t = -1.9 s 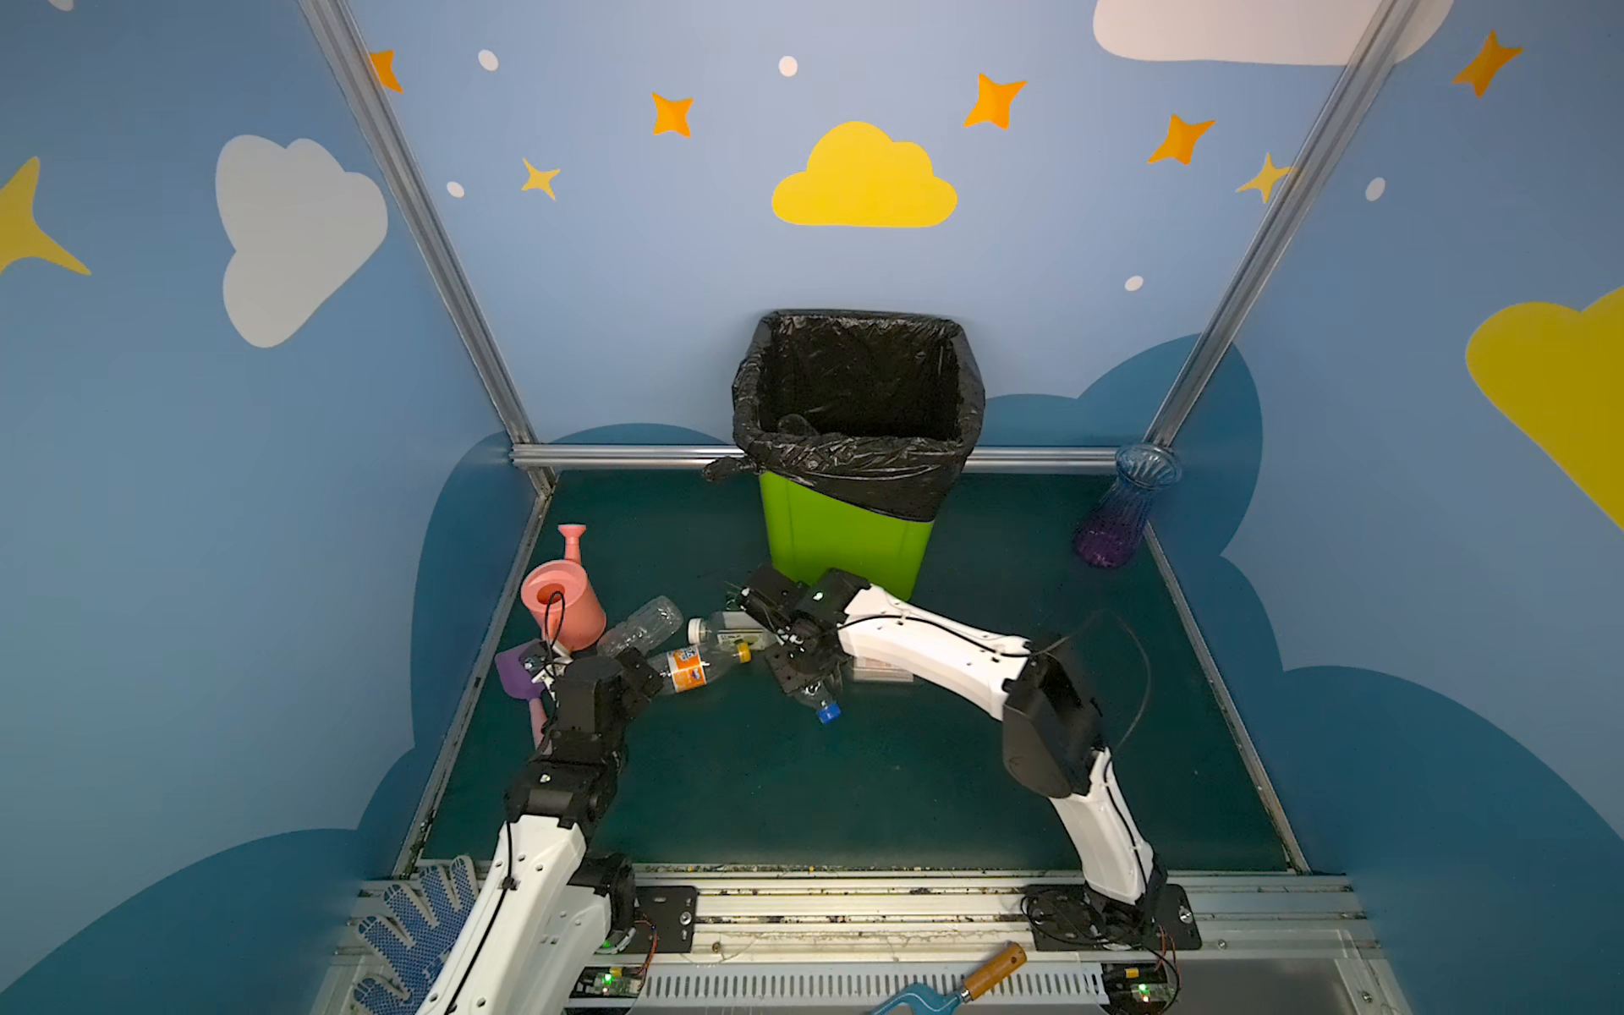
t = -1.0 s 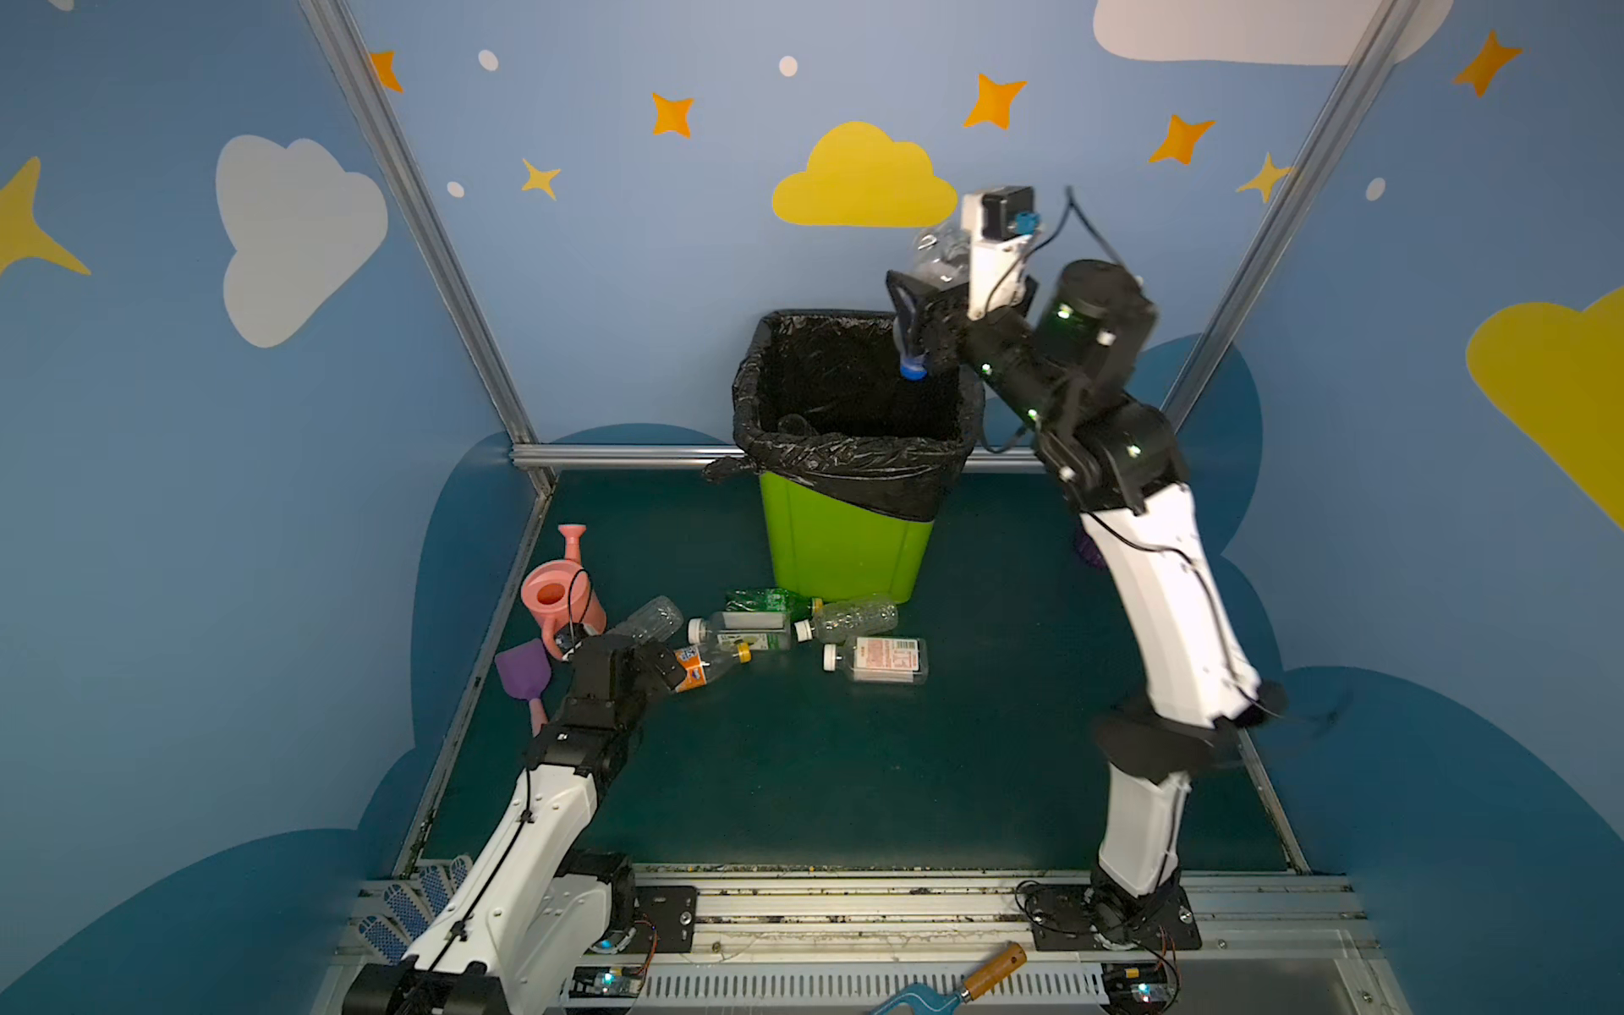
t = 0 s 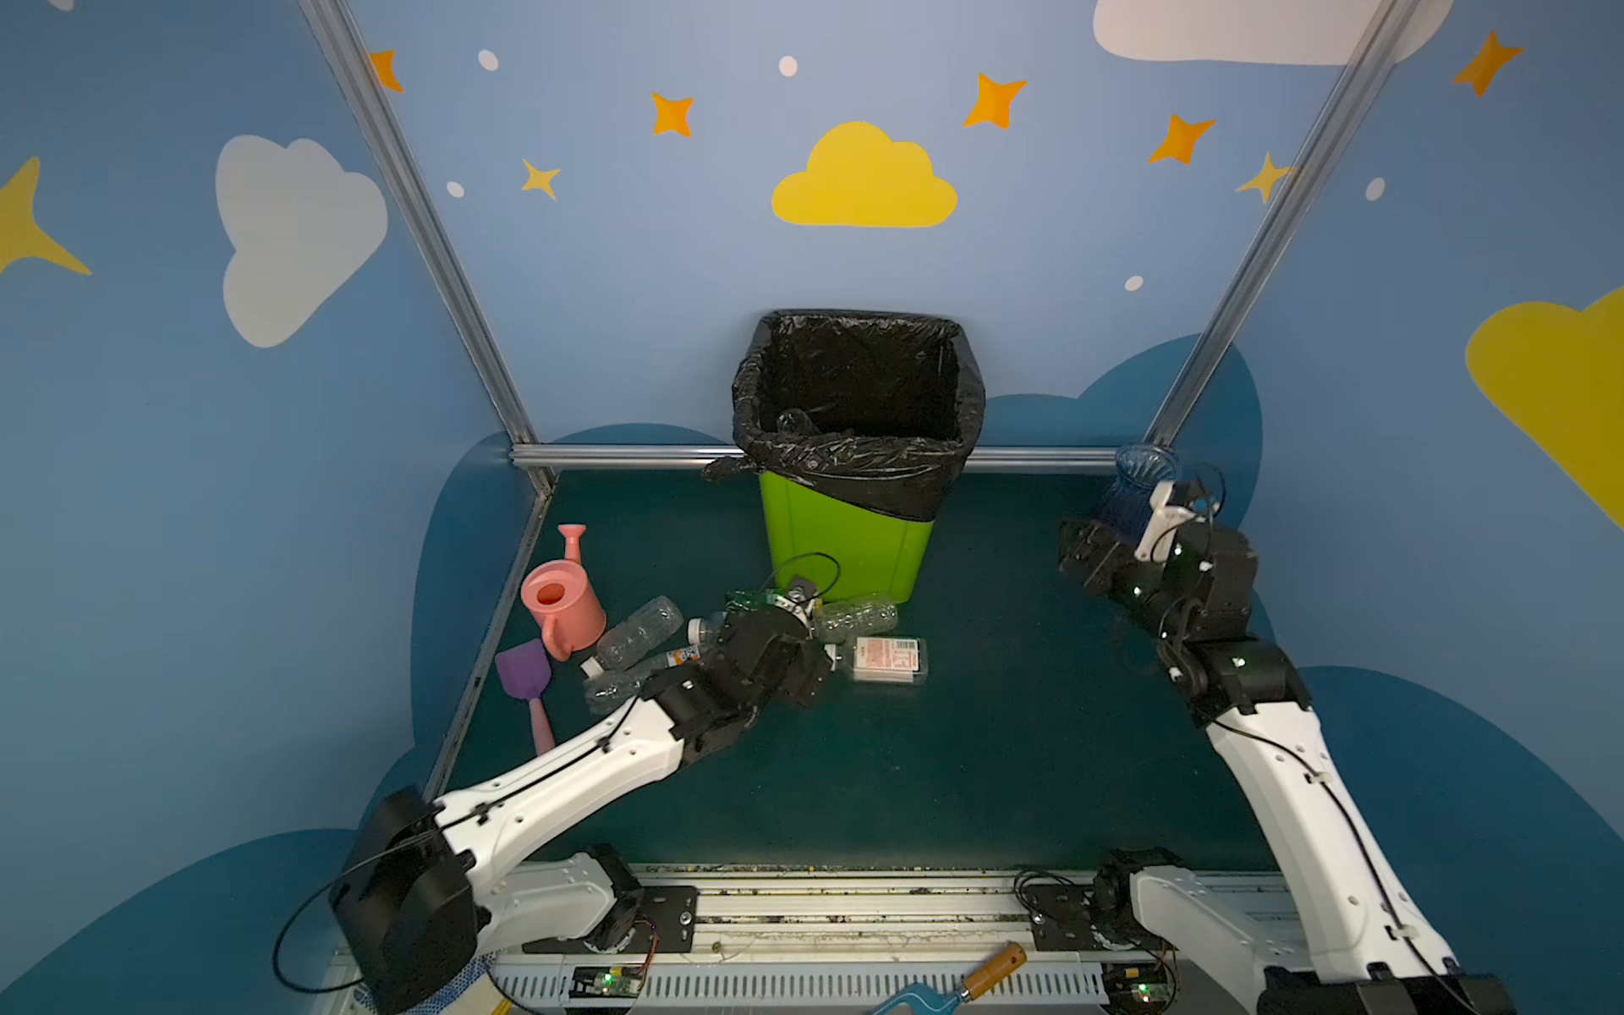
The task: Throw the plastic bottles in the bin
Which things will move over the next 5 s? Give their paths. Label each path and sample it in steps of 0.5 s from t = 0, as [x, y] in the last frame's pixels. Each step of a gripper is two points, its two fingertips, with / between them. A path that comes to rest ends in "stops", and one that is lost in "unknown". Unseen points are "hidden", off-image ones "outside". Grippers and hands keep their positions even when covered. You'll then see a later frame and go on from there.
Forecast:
square bottle with pink label: [878, 660] [878, 662] [878, 665] [881, 672] [884, 682] [886, 688] [888, 688] [945, 598] [907, 370] [896, 403] [891, 426]
left gripper: [809, 642]/[809, 700] [839, 644]/[839, 698] [869, 646]/[869, 695] [893, 647]/[893, 690] [898, 657]/[901, 701] [903, 661]/[908, 706] [897, 664]/[902, 705] [926, 578]/[931, 626] [874, 366]/[919, 396] [875, 360]/[924, 360] [774, 330]/[848, 330]
right gripper: [1063, 528]/[1071, 573] [1068, 577]/[1086, 631] [1072, 626]/[1102, 689] [1076, 665]/[1114, 736] [1078, 665]/[1116, 737] [1078, 665]/[1116, 738] [1078, 667]/[1116, 740] [1076, 667]/[1116, 741] [1077, 653]/[1116, 732] [1086, 647]/[1124, 731] [1068, 652]/[1104, 731]

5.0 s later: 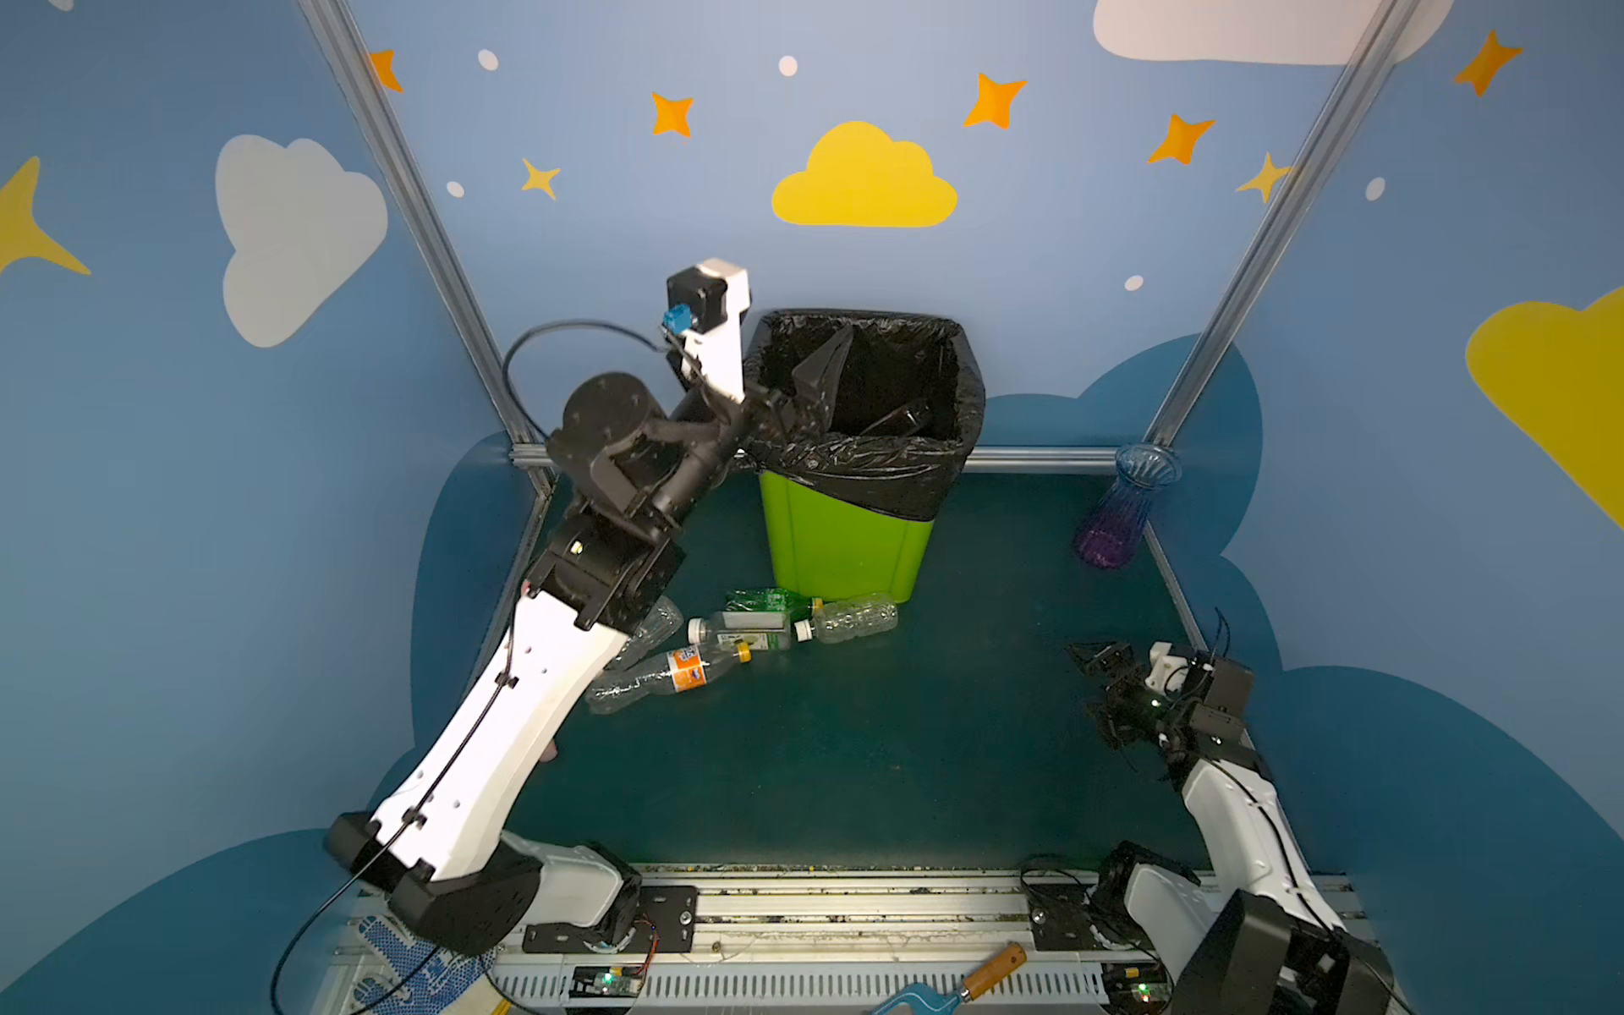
bottle with orange label: [667, 672] [667, 672] [667, 672] [667, 672] [668, 673] [670, 675] [658, 662] [587, 570] [553, 376] [762, 361] [889, 414]
left gripper: [774, 330]/[848, 330] [690, 573]/[723, 573] [676, 609]/[693, 636] [661, 644]/[663, 698] [653, 664]/[647, 734] [654, 663]/[653, 729] [644, 639]/[648, 700] [577, 538]/[591, 597] [549, 336]/[577, 407] [710, 278]/[754, 296] [747, 400]/[795, 383]
right gripper: [1068, 652]/[1104, 731] [1028, 637]/[1068, 716] [1027, 633]/[1067, 711] [1026, 629]/[1066, 706] [1027, 629]/[1068, 705] [1032, 633]/[1075, 710] [1040, 634]/[1080, 714] [1049, 631]/[1088, 708] [1060, 626]/[1096, 705] [1066, 631]/[1102, 710] [1039, 632]/[1073, 709]

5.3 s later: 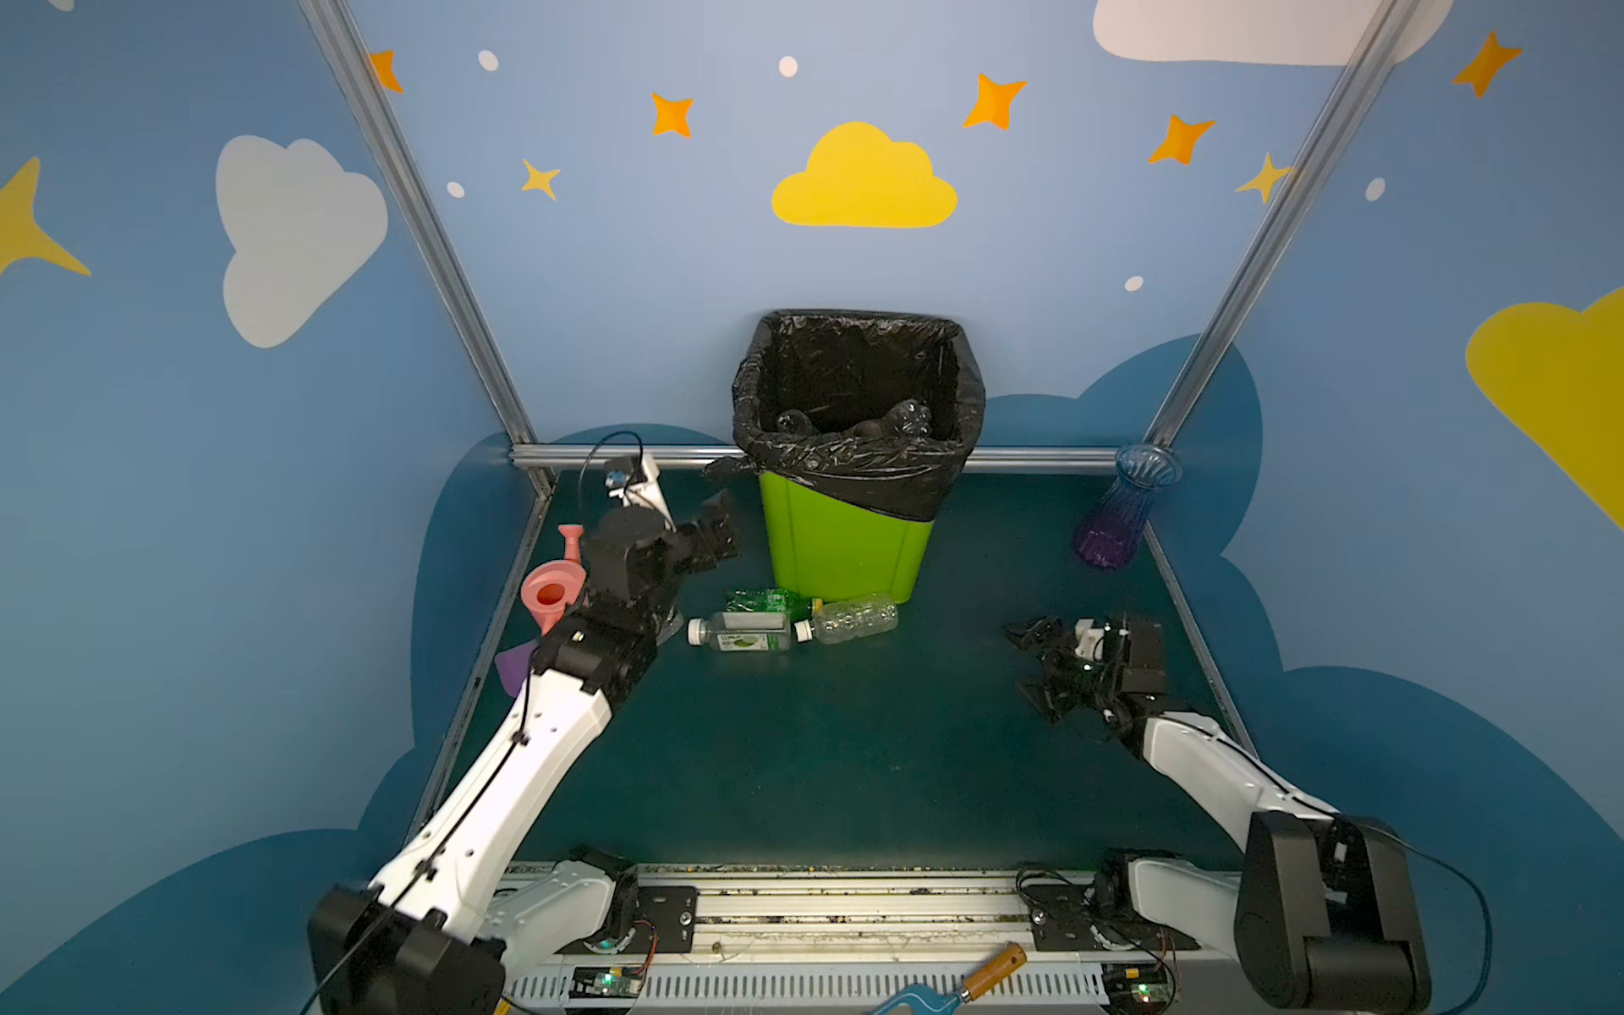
clear bottle with white cap: [850, 619] [850, 619] [850, 619] [858, 628] [902, 611] [1037, 466] [1030, 325] [881, 420] stops
left gripper: [680, 515]/[726, 497] [660, 594]/[691, 603] [667, 632]/[690, 670] [667, 632]/[690, 670] [669, 630]/[692, 671] [682, 620]/[701, 666] [707, 609]/[722, 648] [729, 611]/[735, 655] [746, 615]/[754, 665] [759, 619]/[774, 675] [759, 623]/[773, 676]
right gripper: [1007, 629]/[1038, 705] [917, 603]/[955, 676] [859, 585]/[889, 656] [870, 600]/[892, 664] [913, 585]/[932, 644] [1036, 436]/[1063, 513] [1026, 263]/[1046, 343] [1025, 312]/[1044, 381] [1108, 404]/[1130, 484] [1127, 546]/[1155, 625] [1134, 586]/[1164, 672]

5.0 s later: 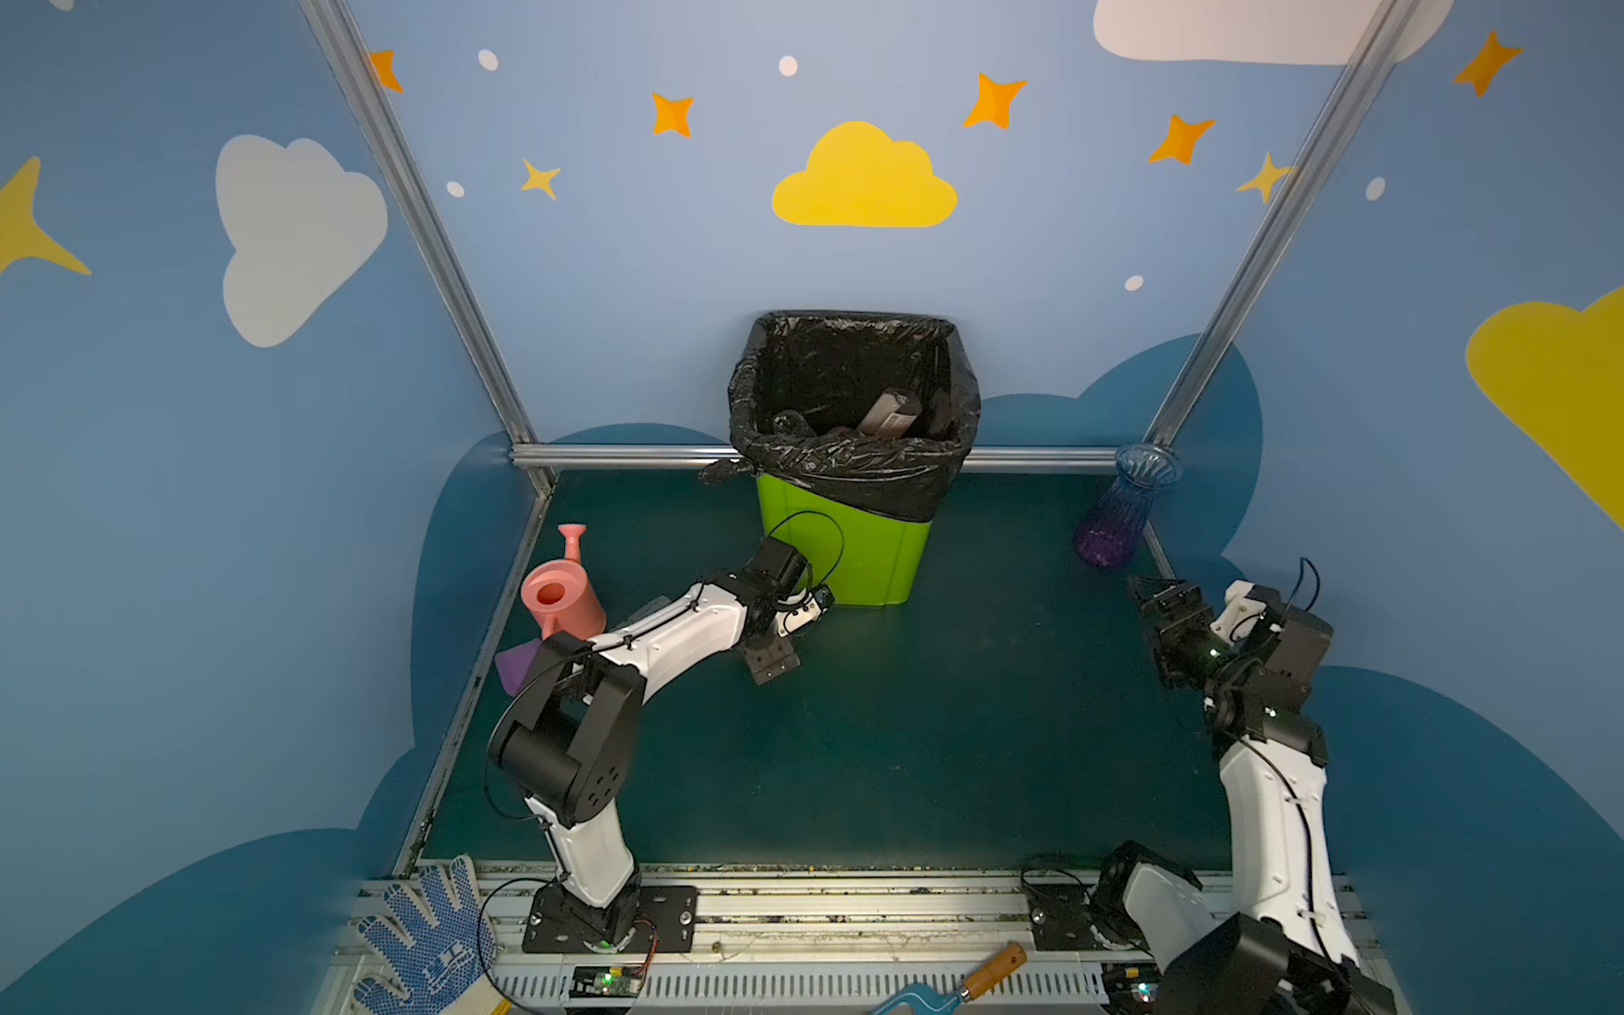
square bottle with green-white label: hidden hidden [740, 668] [738, 683] [738, 683] [737, 669] [594, 459] [837, 325] [868, 424] stops
left gripper: [759, 624]/[774, 678] [759, 632]/[774, 679] [759, 649]/[776, 694] [758, 656]/[772, 700] [754, 661]/[767, 705] [740, 644]/[764, 679] [535, 452]/[650, 475] [812, 337]/[873, 317] [596, 327]/[710, 340] [623, 468]/[699, 488] [650, 609]/[688, 637]
right gripper: [1134, 586]/[1165, 672] [1125, 592]/[1153, 679] [1116, 599]/[1141, 688] [1114, 602]/[1137, 691] [1116, 607]/[1137, 696] [1117, 609]/[1139, 698] [1119, 604]/[1139, 695] [1122, 599]/[1142, 693] [1109, 609]/[1132, 698] [1064, 604]/[1099, 688] [1020, 599]/[1066, 678]

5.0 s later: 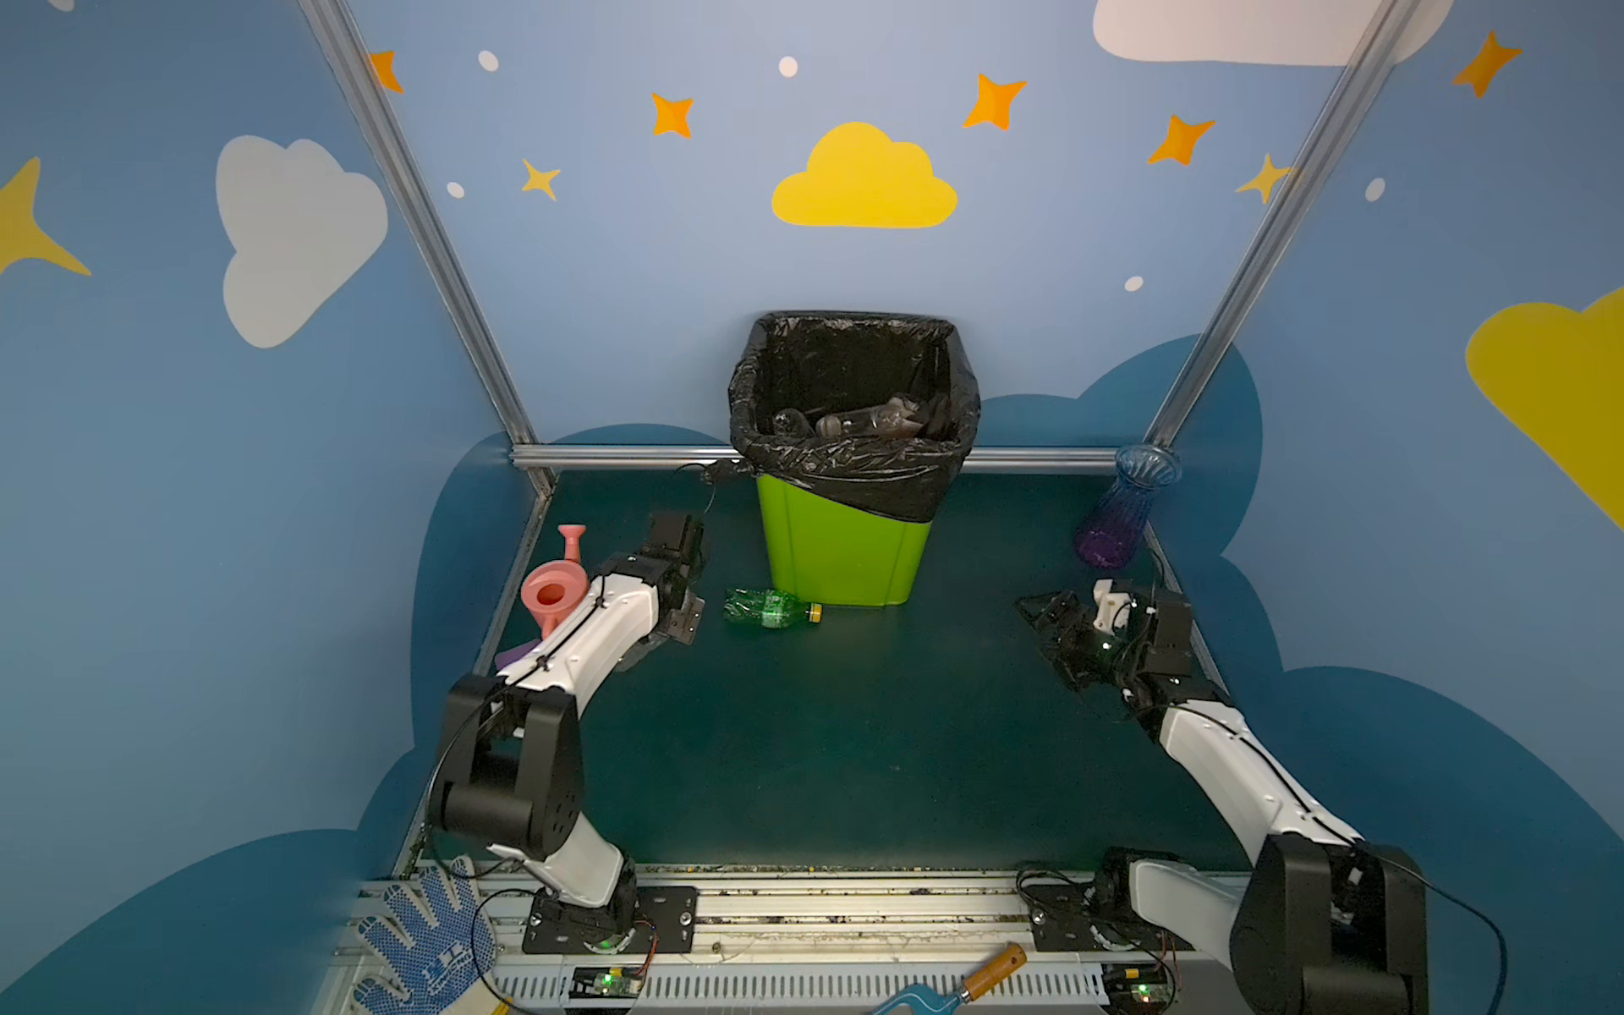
clear bottle with white cap: [634, 637] [643, 640] [642, 613] [612, 502] [637, 203] [897, 391] [875, 406] stops
left gripper: [650, 609]/[688, 637] [647, 616]/[684, 641] [633, 596]/[670, 615] [591, 497]/[632, 502] [596, 206]/[678, 193] [828, 390]/[874, 386] [639, 500]/[662, 553] [612, 609]/[639, 642] [618, 624]/[641, 658] stops
right gripper: [1020, 599]/[1066, 678] [1043, 607]/[1081, 687] [1059, 611]/[1092, 693] [1061, 609]/[1094, 693] [1063, 601]/[1099, 688] [1063, 612]/[1103, 687] [997, 617]/[1035, 657] [832, 660]/[860, 695] [774, 623]/[757, 675] stops

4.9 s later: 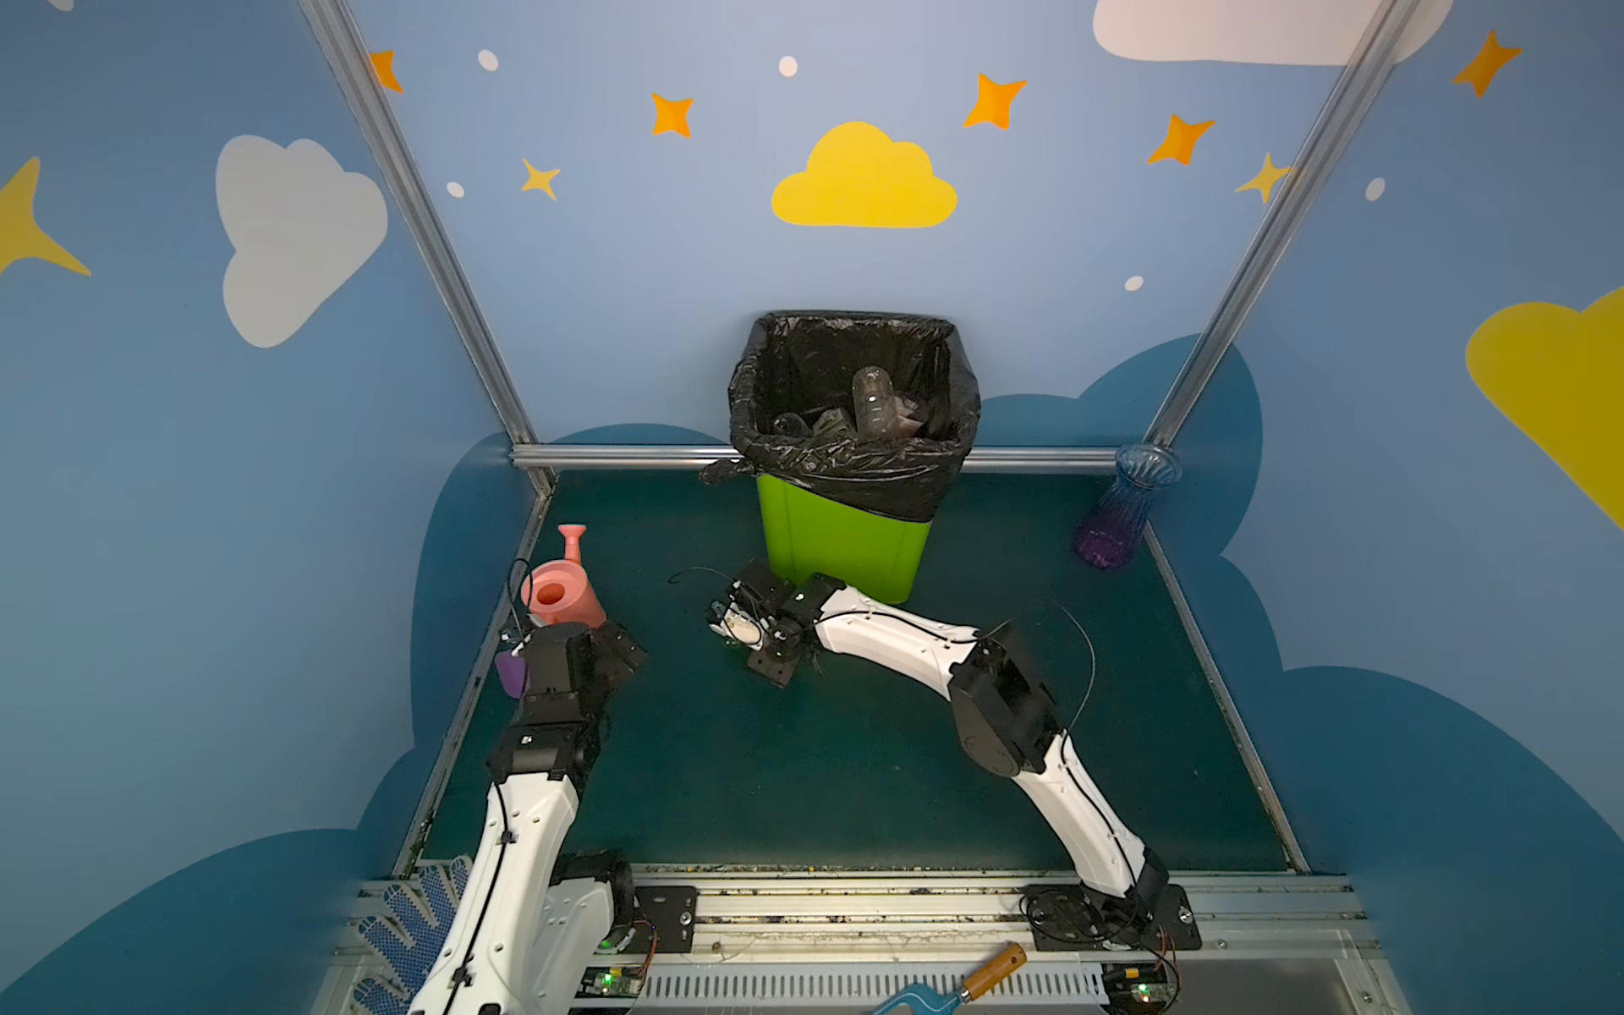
green bottle with yellow cap: hidden hidden [766, 617] [766, 620] [774, 644] [794, 684] [805, 698] [808, 698] [809, 687] [864, 598] [1081, 411]
right gripper: [779, 622]/[769, 678] [774, 636]/[759, 692] [771, 612]/[759, 670] [773, 601]/[760, 653] [792, 628]/[780, 674] [814, 667]/[797, 711] [812, 672]/[791, 719] [808, 665]/[784, 706] [824, 668]/[799, 700] [868, 594]/[871, 623] [1012, 442]/[1119, 444]

